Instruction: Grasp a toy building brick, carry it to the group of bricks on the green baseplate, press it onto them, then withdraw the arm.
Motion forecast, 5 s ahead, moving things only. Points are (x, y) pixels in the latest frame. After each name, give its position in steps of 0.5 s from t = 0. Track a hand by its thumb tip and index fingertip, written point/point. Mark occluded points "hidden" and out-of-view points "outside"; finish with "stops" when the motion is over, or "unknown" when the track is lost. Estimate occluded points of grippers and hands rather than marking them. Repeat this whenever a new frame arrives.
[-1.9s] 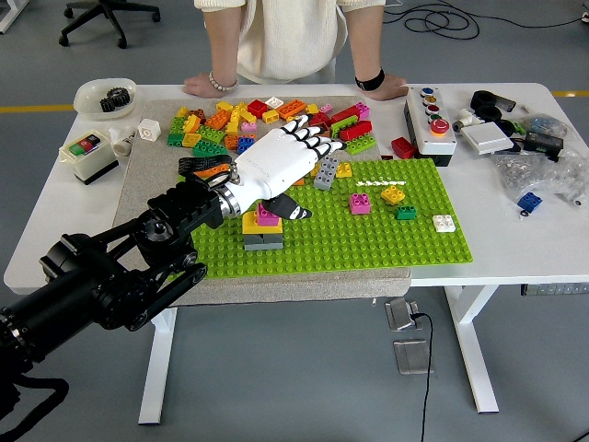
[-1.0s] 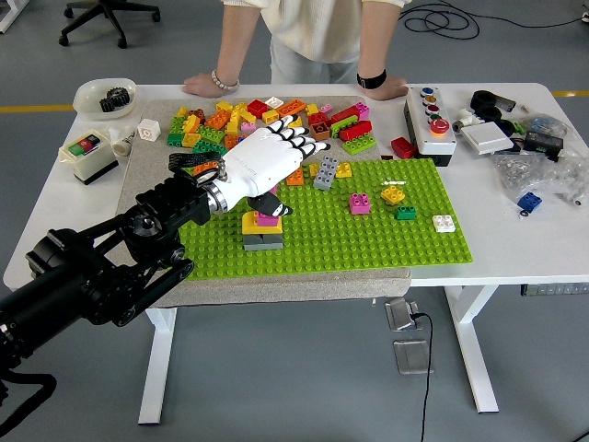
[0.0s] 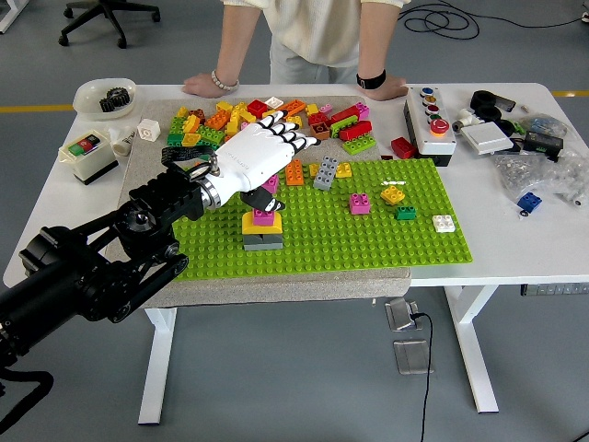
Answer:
white and black robot hand: (284, 206)/(319, 142) (285, 206)/(321, 143) (287, 204)/(322, 141) (299, 196)/(334, 131) (298, 188)/(310, 129) (282, 195)/(272, 153) (273, 215)/(259, 177) (280, 232)/(265, 194) (282, 241)/(268, 204) (280, 243)/(265, 207) (277, 247)/(263, 212)
human hand with bead bracelet on the left: (184, 81)/(182, 89) (184, 81)/(182, 89) (184, 81)/(182, 89) (184, 81)/(182, 89) (184, 81)/(182, 89) (184, 81)/(182, 89) (185, 82)/(184, 89) (187, 83)/(187, 89) (166, 50)/(161, 60) (130, 12)/(124, 20) (51, 16)/(45, 28)
human hand with black watch on the right: (405, 81)/(409, 90) (405, 81)/(409, 90) (405, 81)/(409, 90) (405, 81)/(409, 90) (405, 81)/(409, 90) (405, 81)/(409, 90) (405, 81)/(409, 90) (405, 81)/(409, 89) (385, 82)/(399, 84) (330, 56)/(344, 63) (203, 45)/(214, 50)

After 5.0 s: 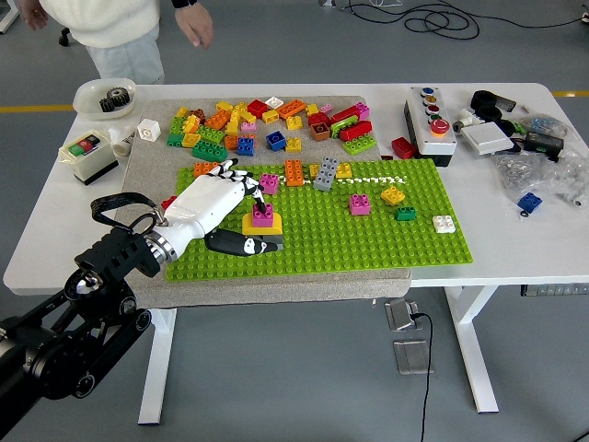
white and black robot hand: (277, 247)/(263, 212) (274, 247)/(261, 212) (273, 244)/(261, 208) (274, 228)/(260, 191) (269, 205)/(255, 161) (259, 190)/(249, 131) (253, 179)/(244, 107) (247, 166)/(237, 88) (242, 159)/(231, 80) (247, 157)/(237, 78) (248, 157)/(239, 78)
human hand with black watch on the right: (194, 44)/(205, 49) (109, 65)/(120, 68) (2, 89)/(17, 93) outside outside outside outside outside outside outside outside

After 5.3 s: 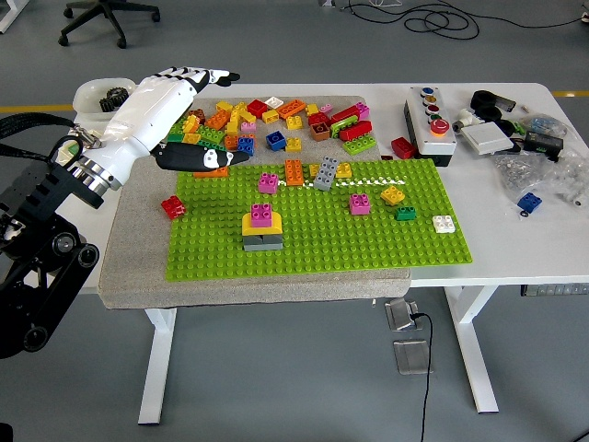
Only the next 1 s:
white and black robot hand: (248, 156)/(239, 76) (232, 134)/(230, 62) (219, 116)/(223, 51)

